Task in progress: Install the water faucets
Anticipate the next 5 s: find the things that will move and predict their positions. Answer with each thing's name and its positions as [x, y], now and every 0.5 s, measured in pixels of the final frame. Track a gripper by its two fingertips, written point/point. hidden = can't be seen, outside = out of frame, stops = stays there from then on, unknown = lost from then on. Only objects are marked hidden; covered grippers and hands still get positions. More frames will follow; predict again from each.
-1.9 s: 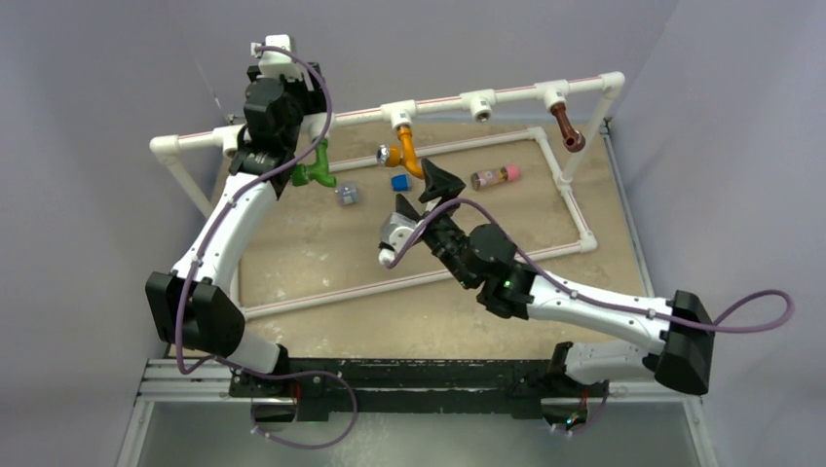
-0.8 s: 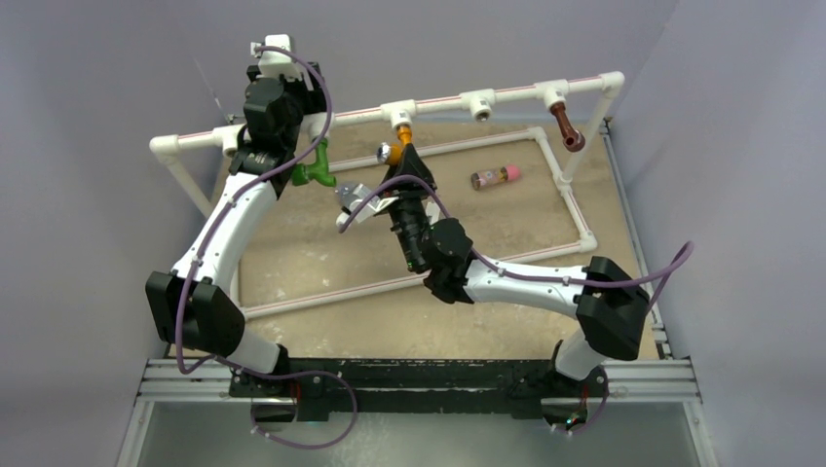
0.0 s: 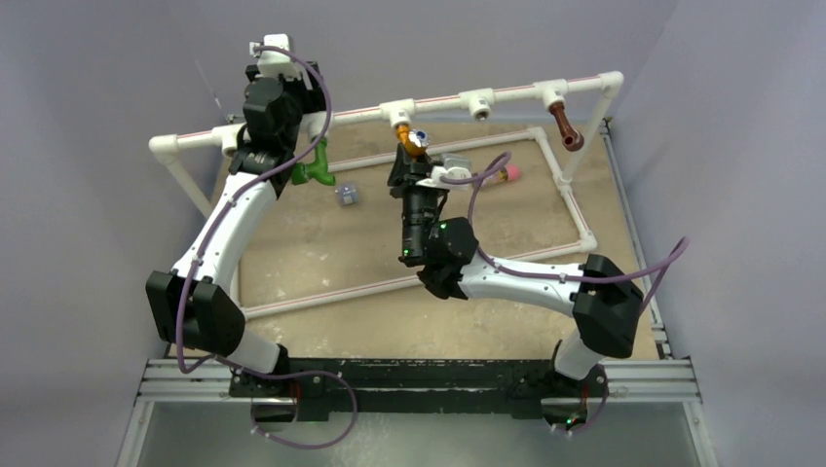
orange faucet: [412, 143] [417, 140] [428, 137] [433, 137] [436, 144] [438, 150] stops
robot's left gripper: [288, 82]/[322, 80] [287, 79]/[322, 77] [307, 78]/[337, 81] [320, 82]/[347, 87] [323, 85]/[350, 91] stops
robot's right gripper: [401, 143]/[414, 144] [409, 134]/[417, 139] [427, 127]/[431, 134] [434, 129]/[433, 137] [439, 132]/[433, 147] [462, 154]/[470, 169] [462, 179]/[500, 159] [454, 191]/[486, 154] [436, 174]/[455, 146] [438, 148]/[451, 133] [437, 147]/[447, 138]

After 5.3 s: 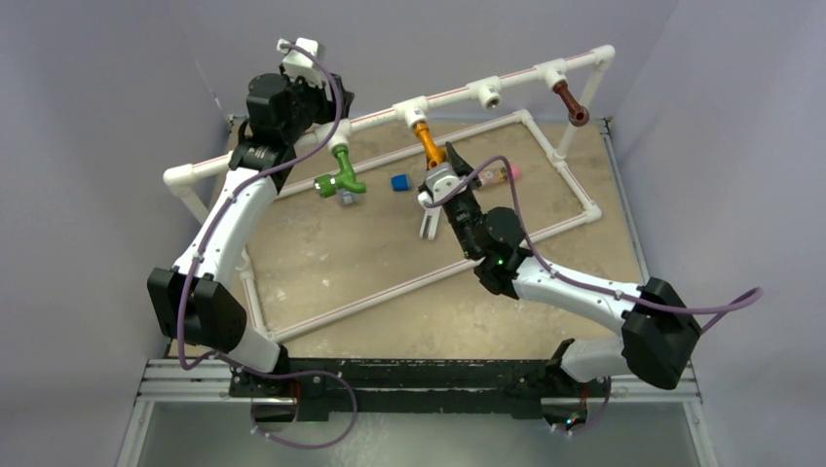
robot's right gripper: [429, 151]/[444, 143] [416, 155]/[428, 154] [417, 151]/[420, 156] [420, 145]/[417, 158] [433, 156]/[432, 170] [451, 175]/[471, 177] [443, 193]/[478, 160] [447, 182]/[468, 147] [432, 181]/[437, 155] [422, 169]/[426, 153] [424, 160]/[427, 156]

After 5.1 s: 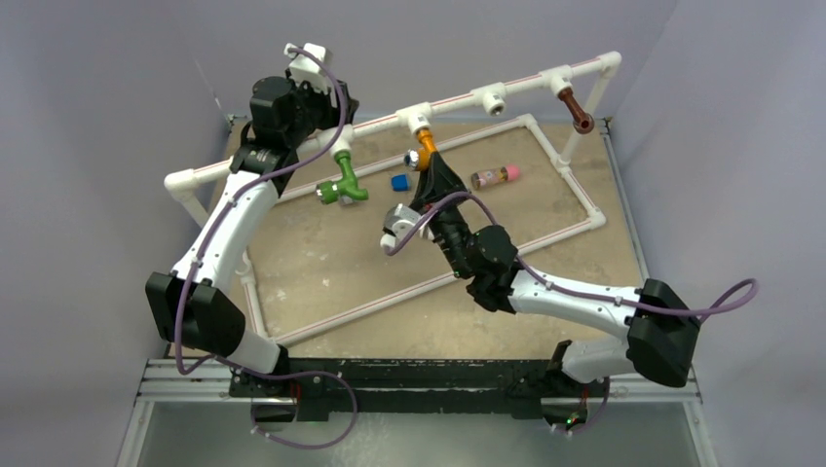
robot's right gripper: [423, 160]/[428, 155] [429, 153]/[437, 153] [429, 157]/[428, 161] [426, 169]/[418, 182] [439, 186]/[445, 196] [444, 206]/[479, 189] [436, 202]/[465, 175] [418, 177]/[439, 155] [422, 155]/[425, 153] [418, 155]/[427, 152] [416, 153]/[421, 156]

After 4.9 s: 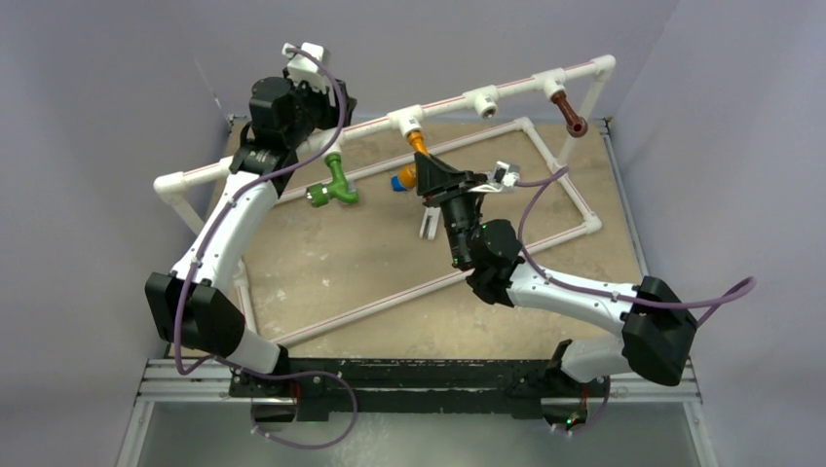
robot's right gripper: [416, 154]/[423, 155] [418, 153]/[418, 157] [415, 159]/[409, 173] [425, 181]/[427, 192] [434, 199]/[464, 187] [445, 198]/[476, 166] [421, 183]/[441, 155] [408, 167]/[422, 147] [415, 155]/[422, 150] [419, 155]/[429, 154] [425, 154]/[425, 159]

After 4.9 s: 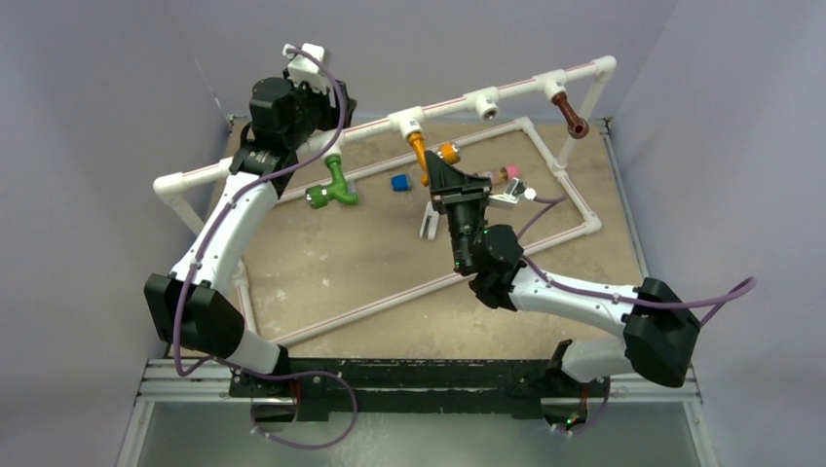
robot's right gripper: [425, 154]/[426, 158] [423, 163]/[417, 178] [435, 189]/[444, 197] [437, 203]/[477, 179] [425, 190]/[450, 162] [412, 172]/[431, 153] [421, 159]/[427, 155] [418, 157]/[427, 156] [418, 154]/[420, 158] [422, 149]/[419, 161] [429, 173]/[426, 184]

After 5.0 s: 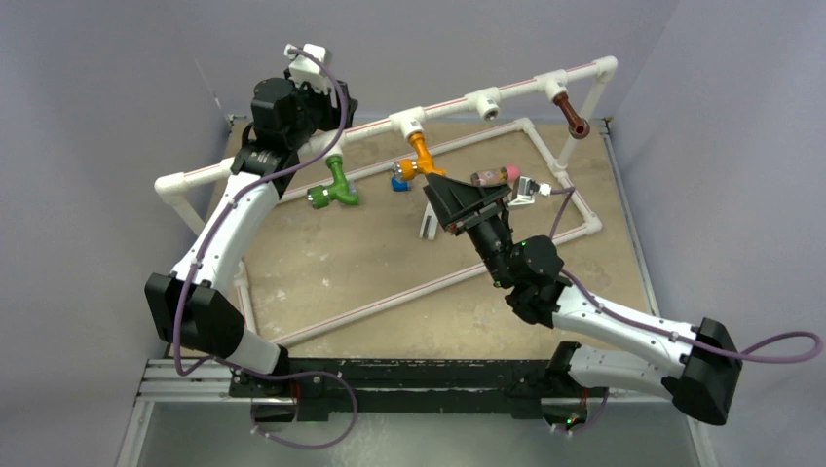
robot's right gripper: [429, 174]/[426, 185] [421, 200]/[448, 188] [433, 197]/[462, 165] [415, 184]/[431, 158] [409, 163]/[420, 147] [413, 161]/[420, 155] [416, 156]/[426, 156] [423, 159]/[423, 164] [407, 188]/[399, 197] [416, 208]/[428, 211] [436, 221]/[471, 194]

